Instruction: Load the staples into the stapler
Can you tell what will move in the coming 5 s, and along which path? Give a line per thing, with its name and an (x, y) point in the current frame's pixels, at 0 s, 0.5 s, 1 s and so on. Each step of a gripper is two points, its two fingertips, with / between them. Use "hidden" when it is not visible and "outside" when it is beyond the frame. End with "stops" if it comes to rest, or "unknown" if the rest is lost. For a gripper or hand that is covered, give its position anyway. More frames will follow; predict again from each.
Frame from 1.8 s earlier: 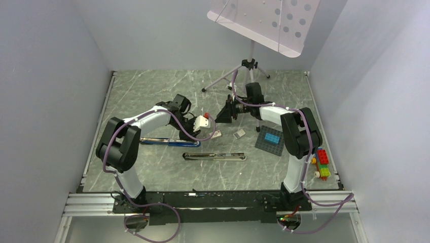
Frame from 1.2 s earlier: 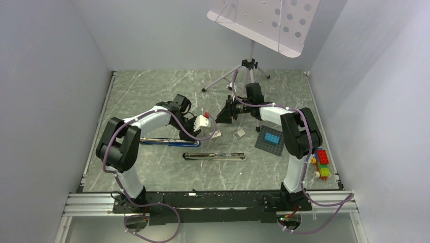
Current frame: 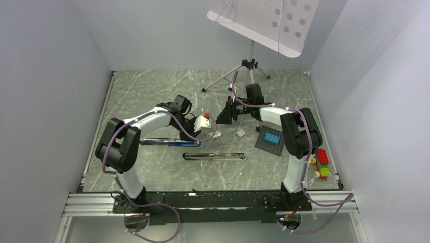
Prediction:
robot's left gripper: (195, 139)/(195, 141) (195, 138)/(195, 140) (194, 136)/(194, 139) (194, 136)/(194, 139) (193, 134)/(194, 140) (193, 128)/(195, 141) (188, 111)/(194, 125) (159, 100)/(175, 103) (163, 110)/(176, 108) (154, 120)/(167, 118) (150, 125)/(164, 123)
robot's right gripper: (215, 122)/(217, 118) (215, 122)/(217, 118) (215, 122)/(217, 118) (215, 122)/(217, 119) (215, 122)/(217, 119) (215, 123)/(217, 119) (214, 121)/(216, 117) (204, 120)/(204, 112) (200, 121)/(199, 116) (192, 130)/(192, 129) (190, 137)/(190, 136)

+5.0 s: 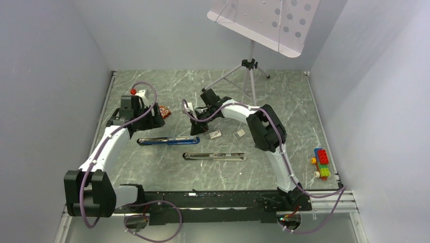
robot's left gripper: (150, 125)/(164, 122) (149, 128)/(164, 126) (141, 140)/(154, 128) (142, 146)/(150, 130) (141, 150)/(147, 133) (142, 145)/(146, 132) (144, 143)/(147, 136) (142, 138)/(143, 135) (138, 138)/(139, 135) (137, 131)/(138, 127) (137, 133)/(138, 129)
robot's right gripper: (190, 136)/(190, 135) (191, 139)/(191, 138) (191, 122)/(191, 119) (192, 129)/(190, 113) (190, 152)/(186, 138) (192, 148)/(189, 133) (195, 146)/(192, 131) (196, 147)/(193, 133) (190, 150)/(187, 136) (186, 148)/(186, 134) (186, 147)/(186, 138)

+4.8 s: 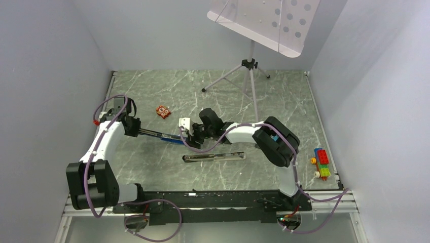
blue stapler: (163, 136) (163, 138) (163, 138) (164, 138) (165, 140) (167, 140) (184, 134) (191, 131) stops
white staple box: hidden hidden hidden hidden hidden (216, 134) (222, 134) stops
robot's left gripper: (137, 132)/(138, 128) (137, 133)/(138, 130) (137, 135)/(138, 131) (138, 136)/(139, 132) (140, 140)/(141, 133) (132, 136)/(141, 121) (128, 122)/(145, 120) (134, 117)/(150, 125) (134, 114)/(150, 122) (138, 121)/(153, 130) (140, 124)/(154, 133)
robot's right gripper: (185, 146)/(186, 135) (185, 147)/(185, 138) (184, 143)/(185, 140) (185, 143)/(185, 140) (186, 143)/(186, 140) (190, 141)/(190, 138) (207, 134)/(207, 131) (213, 130)/(213, 127) (213, 132)/(210, 121) (199, 132)/(196, 122) (200, 135)/(197, 125)

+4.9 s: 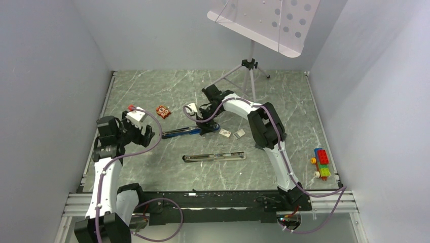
blue stapler: (191, 131) (190, 130) (190, 129) (191, 128) (194, 126) (195, 123) (193, 116) stops
robot's left gripper: (140, 123)/(154, 133) (142, 124)/(156, 133) (142, 125)/(156, 133) (143, 124)/(156, 132) (142, 130)/(156, 129) (147, 118)/(161, 127) (156, 123)/(166, 136) (155, 118)/(165, 130) (162, 117)/(169, 126) (165, 118)/(167, 121) (163, 114)/(165, 118)
robot's right gripper: (200, 135)/(197, 125) (197, 131)/(196, 124) (197, 131)/(195, 125) (197, 128)/(196, 125) (201, 127)/(200, 124) (200, 122)/(199, 119) (199, 115)/(199, 111) (199, 113)/(198, 109) (199, 113)/(198, 110) (199, 111)/(198, 107) (200, 115)/(199, 112)

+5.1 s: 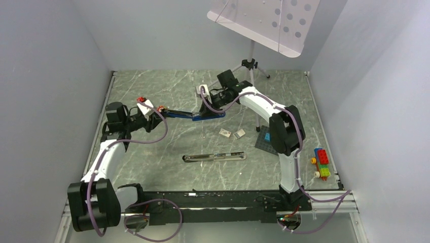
blue stapler: (193, 115) (195, 117) (196, 117) (199, 123) (199, 125) (199, 127) (196, 127) (193, 127) stops
robot's left gripper: (163, 114)/(165, 117) (178, 113)/(180, 116) (179, 111)/(182, 117) (177, 116)/(182, 126) (181, 113)/(185, 122) (180, 116)/(183, 125) (179, 116)/(183, 125) (179, 115)/(183, 125) (178, 114)/(182, 123) (183, 117)/(185, 118) (189, 123)/(190, 123)
robot's right gripper: (199, 118)/(199, 114) (191, 122)/(191, 119) (192, 123)/(191, 119) (195, 129)/(195, 126) (196, 130)/(196, 127) (194, 133)/(193, 129) (193, 133)/(193, 127) (199, 129)/(199, 123) (204, 126)/(204, 118) (199, 116)/(199, 115) (197, 125)/(197, 125)

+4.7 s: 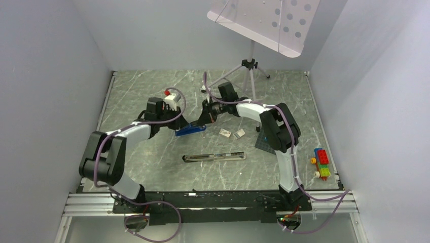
robot's right gripper: (197, 124)/(197, 124) (197, 125)/(197, 125) (200, 128)/(200, 128) (200, 125)/(201, 125) (200, 120)/(200, 120) (200, 120)/(200, 120) (200, 122)/(200, 122) (200, 123)/(200, 123) (201, 126)/(201, 126) (201, 134)/(202, 134) (201, 124)/(202, 123)

